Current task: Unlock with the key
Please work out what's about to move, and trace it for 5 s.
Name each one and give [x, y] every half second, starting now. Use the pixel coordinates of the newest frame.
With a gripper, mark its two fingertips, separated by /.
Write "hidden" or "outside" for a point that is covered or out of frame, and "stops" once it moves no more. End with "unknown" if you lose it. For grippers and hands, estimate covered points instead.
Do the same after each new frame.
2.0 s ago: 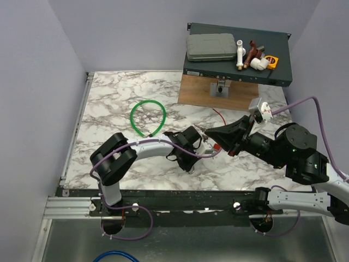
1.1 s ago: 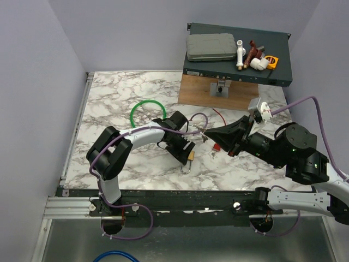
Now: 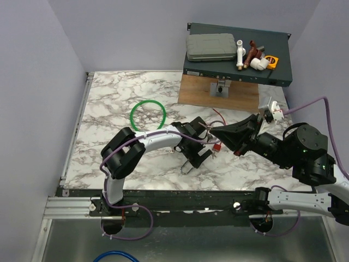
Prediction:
bunch of keys on a ring: [208, 130] [212, 130] [214, 128] [216, 127] [217, 127] [218, 126] [217, 125] [211, 125] [208, 124] [210, 124] [212, 123]
robot's left gripper: [188, 154]/[198, 168] [192, 154]/[200, 166] [194, 156]/[199, 163] [196, 156]/[201, 163] [195, 152]/[203, 167] [177, 127]/[187, 135] [178, 127]/[187, 142] [179, 150]/[191, 165] [184, 155]/[195, 167] [190, 155]/[199, 167] [194, 154]/[202, 165]
robot's right gripper: [210, 129]/[210, 129] [213, 128]/[213, 128] [216, 126]/[216, 126] [217, 125]/[217, 125] [219, 125]/[219, 125] [221, 123]/[221, 123] [218, 122]/[218, 122] [211, 122]/[211, 122] [210, 122]/[210, 122] [211, 121]/[211, 121] [214, 121]/[214, 121]

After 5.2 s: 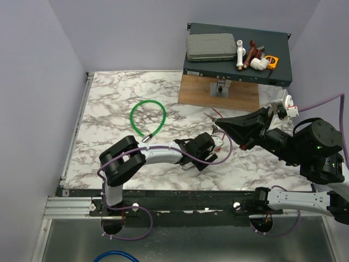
brass padlock: [193, 163] [193, 166] [193, 166] [192, 165] [190, 165] [178, 161] [172, 157] stops
bunch of keys on a ring: [214, 122] [215, 121] [214, 121] [214, 121] [213, 121] [216, 114] [214, 113] [208, 117] [211, 116] [214, 115] [216, 115]
robot's left gripper: [194, 153]/[203, 165] [193, 158]/[199, 168] [192, 158]/[200, 171] [192, 155]/[200, 166] [194, 156]/[199, 165] [174, 154]/[177, 162] [161, 160]/[161, 161] [161, 165]/[167, 169] [163, 158]/[171, 162] [162, 158]/[166, 160] [163, 157]/[163, 157]
robot's right gripper: [215, 120]/[215, 120] [217, 119]/[217, 119] [216, 118]/[216, 118] [214, 119]/[214, 119] [215, 119]/[215, 119] [217, 110]/[217, 110] [211, 113]/[211, 113] [210, 114]/[210, 114] [212, 114]/[212, 114] [216, 113]/[216, 113] [217, 113]/[217, 113]

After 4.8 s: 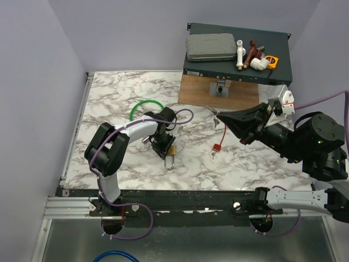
brass padlock: [170, 157] [173, 157] [173, 155] [171, 153] [170, 153] [170, 154] [170, 156] hidden hidden hidden [139, 174]
bunch of keys on a ring: [215, 115] [218, 116] [219, 116] [221, 116] [221, 116] [221, 115] [220, 114] [208, 109] [196, 119] [189, 127] [178, 126]
robot's left gripper: [162, 157]/[164, 158] [170, 163]/[170, 164] [171, 160]/[172, 161] [164, 153]/[168, 157] [160, 148]/[168, 154] [163, 149]/[164, 150] [166, 153]/[166, 153] [155, 141]/[155, 142] [149, 154]/[149, 155] [150, 147]/[150, 148] [137, 157]/[137, 157]
robot's right gripper: [217, 113]/[217, 113] [220, 113]/[220, 113] [222, 113]/[222, 113] [223, 113]/[223, 113] [223, 113]/[223, 113] [221, 113]/[221, 113] [222, 112]/[222, 112] [210, 106]/[210, 106] [197, 117]/[197, 117] [193, 126]/[193, 126] [180, 123]/[180, 123]

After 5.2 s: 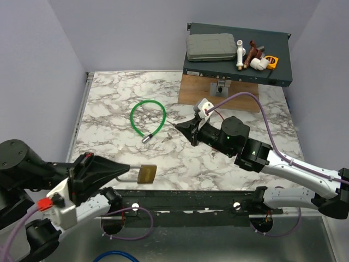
brass padlock: [139, 174] [145, 195] [144, 190] [144, 190] [144, 190] [148, 182] [155, 165] [155, 165] [155, 168] [158, 157] [157, 157]
bunch of keys on a ring: [174, 126] [174, 129] [182, 127] [184, 128] [184, 128] [188, 126] [197, 125] [190, 138] [191, 142] [193, 147] [196, 152]
robot's left gripper: [131, 167]/[131, 168] [159, 163]/[158, 164] [149, 178]/[144, 189] [146, 181]/[145, 189] [145, 184]/[144, 188] [147, 184]/[146, 184] [154, 163]/[153, 164] [152, 159]/[152, 160] [153, 164]/[153, 165] [156, 153]/[156, 154] [159, 150]/[159, 151]
robot's right gripper: [176, 125]/[176, 125] [176, 127]/[176, 127] [185, 126]/[185, 126] [186, 126]/[186, 126] [186, 125]/[186, 125] [189, 123]/[189, 123] [199, 123]/[199, 123] [192, 136]/[192, 136] [192, 139]/[192, 139] [195, 144]/[195, 144] [201, 151]/[201, 151]

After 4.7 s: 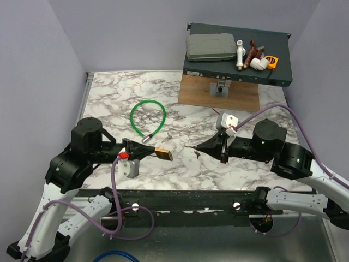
brass padlock: [158, 153] [157, 158] [156, 167] [156, 174] [154, 170] [153, 171] [152, 171] [152, 171] [150, 170] [147, 158] [147, 164]
bunch of keys on a ring: [195, 150] [197, 153] [198, 155] [198, 156] [200, 156] [201, 155] [202, 153] [203, 150] [207, 146] [211, 139] [196, 152]
robot's left gripper: [156, 149]/[156, 150] [158, 156]/[158, 157] [157, 165]/[157, 166] [163, 171]/[163, 171] [159, 164]/[159, 165] [160, 151]/[161, 169] [157, 159]/[163, 176] [157, 161]/[162, 174] [158, 165]/[160, 174] [156, 146]/[155, 158] [153, 164]/[148, 177]
robot's right gripper: [196, 147]/[196, 147] [201, 151]/[201, 151] [199, 154]/[199, 154] [199, 154]/[199, 154] [200, 154]/[200, 154] [202, 153]/[202, 153] [203, 150]/[203, 150] [203, 147]/[203, 147] [206, 143]/[206, 143] [217, 134]/[217, 134] [187, 152]/[187, 152]

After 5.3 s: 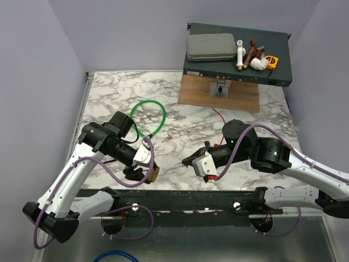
brass padlock: [148, 172] [153, 177] stops
bunch of keys on a ring: [182, 163] [174, 175] [172, 178] [171, 178] [170, 178] [169, 177] [169, 177] [169, 177] [168, 177] [167, 178] [165, 179]
robot's left gripper: [157, 170]/[151, 182] [163, 177]/[156, 189] stops
robot's right gripper: [182, 162]/[182, 162] [174, 175]/[174, 175] [172, 178]/[172, 178] [171, 178]/[171, 178] [171, 178]/[171, 178] [170, 177]/[170, 177] [169, 177]/[169, 177] [169, 177]/[169, 177] [169, 177]/[169, 177] [167, 179]/[167, 179] [164, 180]/[164, 180]

